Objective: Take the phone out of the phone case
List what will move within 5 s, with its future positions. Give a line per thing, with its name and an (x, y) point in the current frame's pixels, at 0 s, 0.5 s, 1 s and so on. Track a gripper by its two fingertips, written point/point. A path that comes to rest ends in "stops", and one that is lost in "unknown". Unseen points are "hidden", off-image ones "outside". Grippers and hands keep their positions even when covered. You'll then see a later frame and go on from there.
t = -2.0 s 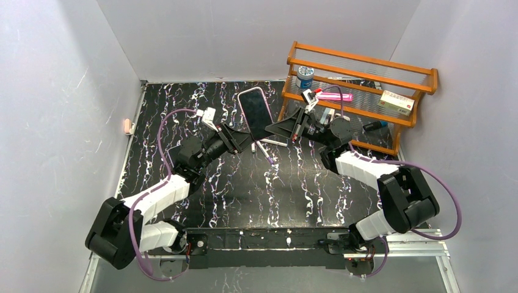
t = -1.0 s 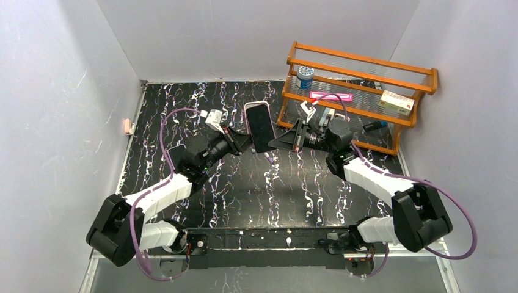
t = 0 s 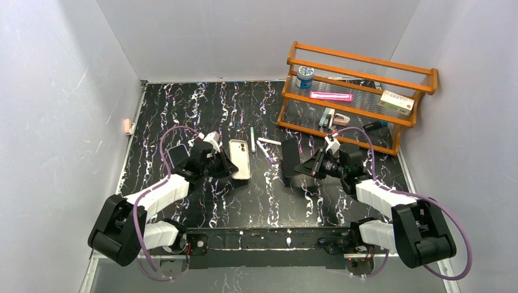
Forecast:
black smartphone with purple edge: (291, 158) (291, 168) (291, 167) (293, 170) (289, 166) stops
robot's left gripper: (237, 168)/(238, 168) (237, 176)/(239, 175) (224, 176)/(235, 172) (203, 173)/(223, 164) (195, 168)/(216, 160) (188, 166)/(211, 158) (184, 165)/(207, 156) (179, 165)/(200, 155) (172, 167)/(192, 156) stops
robot's right gripper: (296, 168)/(296, 169) (294, 176)/(295, 177) (291, 175)/(296, 180) (293, 178)/(302, 183) (288, 174)/(298, 178) (283, 174)/(297, 177) (288, 176)/(306, 178) (298, 161)/(317, 160) (310, 157)/(330, 156) stops

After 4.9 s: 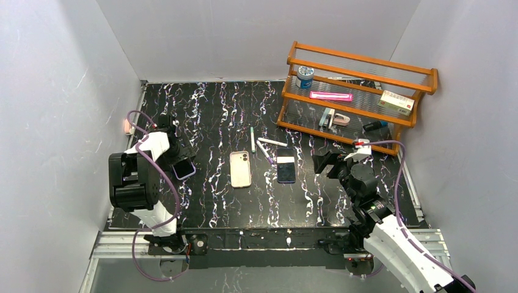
lavender phone case: (181, 162) (182, 161) (190, 161) (205, 156) (224, 148) (249, 161) (256, 160) (256, 159) (258, 153) (262, 142) (263, 137)
black smartphone: (181, 162) (182, 161) (190, 161) (205, 156) (224, 148) (249, 161) (256, 160) (256, 159) (258, 153) (262, 142) (263, 137)
robot's left gripper: (173, 170)/(191, 160) (176, 167)/(195, 159) (182, 164)/(197, 159) (199, 155)/(215, 156) (216, 143)/(231, 153) (240, 155)/(249, 172) (248, 161)/(254, 180) (244, 160)/(251, 179) (224, 143)/(244, 158) (233, 145)/(255, 148) (245, 144)/(259, 142)
robot's right gripper: (314, 155)/(334, 157) (308, 160)/(328, 160) (303, 164)/(322, 162) (288, 162)/(305, 159) (276, 154)/(289, 149) (264, 147)/(274, 143) (257, 165)/(263, 160) (259, 166)/(260, 165) (264, 153)/(266, 153) (271, 145)/(272, 145) (274, 143)/(275, 143)

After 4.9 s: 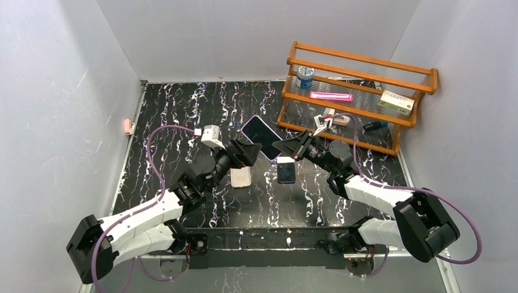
lavender phone case: (263, 138) (264, 134) (261, 136) (254, 135) (250, 132) (249, 130) (247, 130) (245, 130) (244, 130) (241, 134) (243, 140)
black smartphone: (263, 138) (264, 134) (261, 136) (254, 135) (250, 132) (249, 130) (247, 130) (245, 130) (244, 130) (241, 134) (243, 140)
robot's left gripper: (244, 145)/(259, 143) (252, 138)/(258, 135) (256, 130)/(256, 130) (247, 130)/(247, 130) (242, 126)/(242, 126) (241, 126)/(241, 125) (240, 127)/(240, 126) (239, 125)/(239, 125) (238, 125)/(238, 125) (235, 128)/(235, 127) (240, 132)/(240, 132)
robot's right gripper: (274, 143)/(274, 143) (275, 140)/(275, 140) (272, 143)/(271, 143) (269, 145)/(269, 145) (264, 152)/(265, 150) (259, 150)/(260, 148) (258, 151)/(259, 149) (256, 151)/(257, 148) (256, 150)/(257, 147) (257, 159)/(261, 145) (261, 169)/(263, 153)

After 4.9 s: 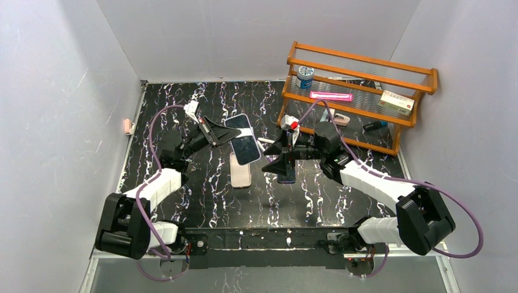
robot's right gripper: (262, 169)/(264, 153) (259, 168)/(257, 155) (256, 165)/(255, 160) (255, 165)/(255, 165) (254, 169)/(253, 161) (253, 171)/(252, 161) (252, 166)/(252, 166) (253, 169)/(252, 161) (254, 174)/(253, 164) (251, 169)/(250, 161) (251, 166)/(250, 163)

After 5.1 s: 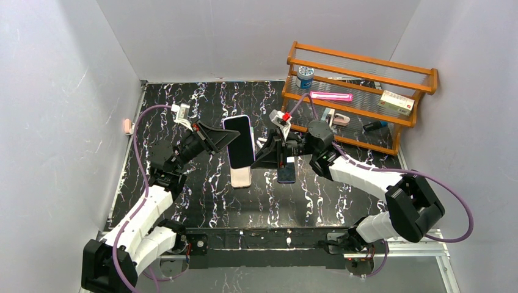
robot's right gripper: (250, 165)/(250, 162) (250, 163)/(249, 159) (251, 165)/(249, 161) (248, 160)/(248, 156) (249, 160)/(251, 149) (257, 164)/(263, 154) (252, 161)/(254, 158) (251, 159)/(252, 157) (250, 159)/(251, 158) (251, 161)/(252, 160) (254, 165)/(255, 163)

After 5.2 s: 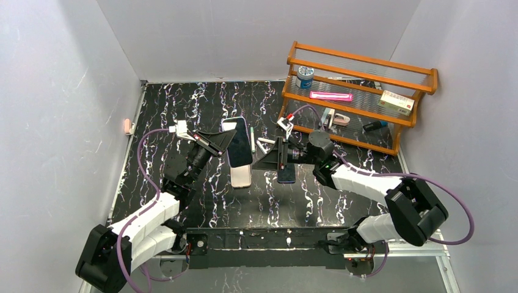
lavender phone case: (237, 142) (237, 141) (235, 139) (236, 140) (241, 143) (248, 139) (258, 126) (261, 123) (261, 125) (255, 129) (235, 136)
black smartphone: (237, 142) (237, 141) (235, 139) (236, 141) (241, 144) (248, 140) (258, 127) (261, 124) (261, 127) (265, 132) (277, 143)
robot's left gripper: (234, 130)/(234, 130) (234, 129)/(234, 129) (232, 127)/(232, 127) (234, 130)/(234, 130) (239, 133)/(239, 133) (246, 140)/(249, 140) (240, 144)/(247, 144) (241, 146)/(248, 146) (248, 141)/(253, 142) (251, 138)/(252, 138) (229, 145)/(230, 144)
robot's right gripper: (252, 166)/(254, 165) (249, 165)/(250, 165) (249, 162)/(249, 162) (249, 161)/(249, 160) (250, 155)/(249, 154) (254, 145)/(254, 145) (265, 134)/(265, 134) (265, 134)/(265, 134) (265, 137)/(265, 137) (265, 142)/(265, 142) (281, 151)/(281, 151)

